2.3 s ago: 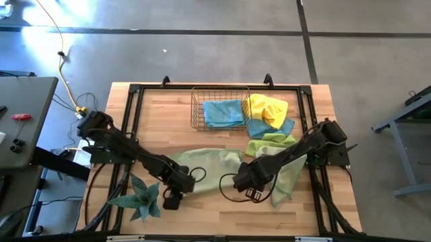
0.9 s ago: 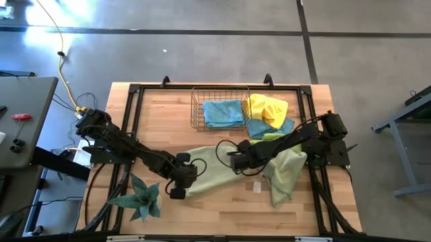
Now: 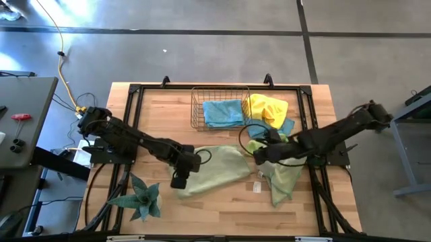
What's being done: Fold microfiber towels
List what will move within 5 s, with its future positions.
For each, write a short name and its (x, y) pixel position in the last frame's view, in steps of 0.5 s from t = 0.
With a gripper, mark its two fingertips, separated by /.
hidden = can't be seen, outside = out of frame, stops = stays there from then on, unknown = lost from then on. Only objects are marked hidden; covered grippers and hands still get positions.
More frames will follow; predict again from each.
robot's left gripper: (190, 170)/(189, 175) (200, 165)/(200, 170) (200, 164)/(199, 169) (202, 172)/(201, 177) (190, 166)/(188, 171) (190, 164)/(187, 168) (176, 169)/(173, 173) (195, 164)/(193, 169) (199, 164)/(197, 170) (198, 168)/(196, 173) (198, 168)/(196, 173)
robot's right gripper: (253, 153)/(257, 151) (241, 159)/(244, 158) (231, 167)/(236, 167) (238, 166)/(244, 165) (238, 174)/(243, 175) (242, 174)/(247, 176) (238, 164)/(243, 165) (241, 167)/(246, 168) (245, 173)/(251, 175) (240, 163)/(249, 166) (240, 163)/(248, 167)

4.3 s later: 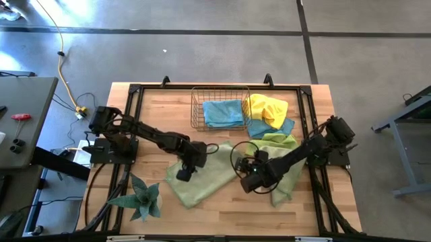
pale green microfiber towel: (204, 174) (204, 174) (203, 174) (203, 174) (203, 173) (199, 174) (194, 175) (192, 176) stops
robot's left gripper: (198, 167)/(196, 172) (198, 168)/(196, 173) (200, 168)/(198, 173) (201, 168)/(199, 173) (202, 164)/(202, 169) (195, 156)/(194, 161) (180, 155)/(177, 161) (176, 156)/(174, 162) (175, 156)/(173, 162) (173, 156)/(171, 162) (177, 158)/(175, 164)
robot's right gripper: (242, 164)/(250, 168) (240, 163)/(248, 167) (243, 159)/(248, 161) (244, 158)/(244, 158) (238, 158)/(238, 158) (213, 163)/(213, 163) (192, 180)/(192, 180) (183, 194)/(183, 194) (186, 198)/(186, 197) (186, 205)/(191, 201) (208, 183)/(213, 180)

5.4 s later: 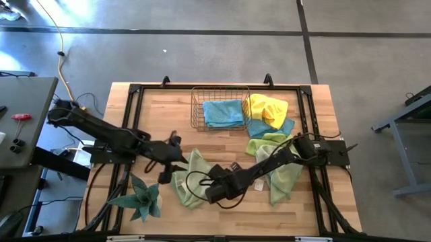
pale green microfiber towel: (191, 178) (191, 178) (191, 178) (190, 179) (190, 179) (190, 179) (189, 179) (189, 179) (194, 179) (201, 179) (207, 179)
robot's left gripper: (188, 164)/(187, 170) (201, 172)/(200, 178) (209, 178)/(207, 184) (205, 173)/(203, 178) (190, 168)/(188, 174) (197, 161)/(196, 167) (187, 166)/(186, 171) (169, 173)/(167, 178) (184, 167)/(183, 173) (192, 169)/(191, 175) (200, 175)/(199, 181)
robot's right gripper: (217, 181)/(221, 177) (216, 181)/(220, 177) (210, 186)/(214, 181) (206, 185)/(210, 180) (206, 186)/(210, 181) (205, 185)/(209, 181) (206, 185)/(210, 180) (206, 185)/(210, 180) (212, 178)/(216, 174) (241, 168)/(245, 164) (252, 149)/(257, 145)

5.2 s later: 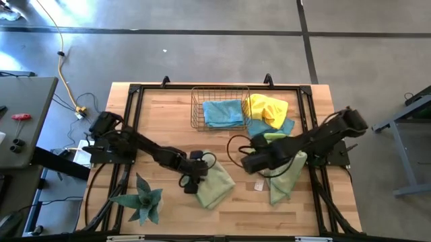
pale green microfiber towel: (210, 179) (210, 179) (210, 177) (210, 172) (211, 178) (205, 173) (204, 171) (204, 169) (203, 169) (202, 174) (200, 183)
robot's left gripper: (205, 174)/(204, 179) (205, 173)/(204, 178) (204, 173)/(205, 178) (206, 161)/(209, 165) (204, 176)/(206, 181) (203, 165)/(206, 169) (204, 161)/(207, 165) (209, 158)/(212, 162) (208, 157)/(211, 161) (203, 172)/(205, 176) (202, 179)/(204, 185)
robot's right gripper: (252, 156)/(257, 154) (232, 167)/(238, 167) (228, 181)/(236, 183) (230, 178)/(238, 181) (228, 161)/(236, 163) (223, 178)/(230, 180) (222, 181)/(229, 183) (220, 175)/(227, 177) (214, 182)/(222, 184) (214, 177)/(222, 178) (216, 172)/(224, 171)

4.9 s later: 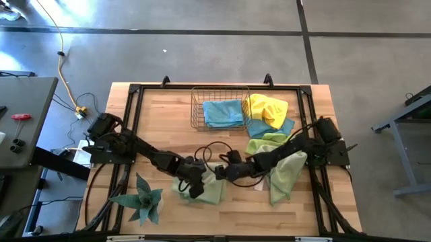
robot's left gripper: (201, 179)/(203, 184) (203, 184)/(202, 190) (210, 182)/(209, 188) (210, 182)/(210, 187) (210, 182)/(210, 187) (209, 183)/(209, 189) (208, 187)/(208, 192) (207, 186)/(206, 192) (202, 179)/(202, 185) stops
robot's right gripper: (214, 172)/(223, 171) (224, 183)/(232, 182) (220, 179)/(228, 179) (217, 180)/(224, 181) (219, 178)/(221, 179) (219, 179)/(219, 179) (226, 173)/(226, 173) (228, 175)/(232, 174) (230, 187)/(237, 188) (222, 188)/(230, 189) (221, 183)/(224, 184)

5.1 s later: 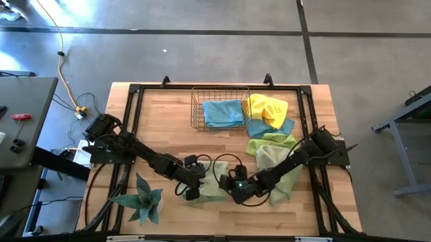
pale green microfiber towel: (205, 182) (207, 180) (211, 169) (213, 134) (212, 110) (215, 100) (212, 102) (213, 107) (214, 107) (213, 103) (212, 100)
robot's left gripper: (203, 178)/(203, 184) (203, 180)/(203, 186) (201, 166)/(201, 172) (189, 139)/(189, 144) (187, 117)/(189, 123) (174, 93)/(177, 98) stops
robot's right gripper: (222, 183)/(223, 183) (223, 180)/(223, 180) (221, 166)/(221, 166) (214, 133)/(214, 133) (218, 98)/(218, 98) (216, 95)/(216, 95) (223, 104)/(223, 104) (223, 108)/(223, 108) (232, 102)/(232, 102) (225, 99)/(225, 99) (227, 103)/(227, 103)

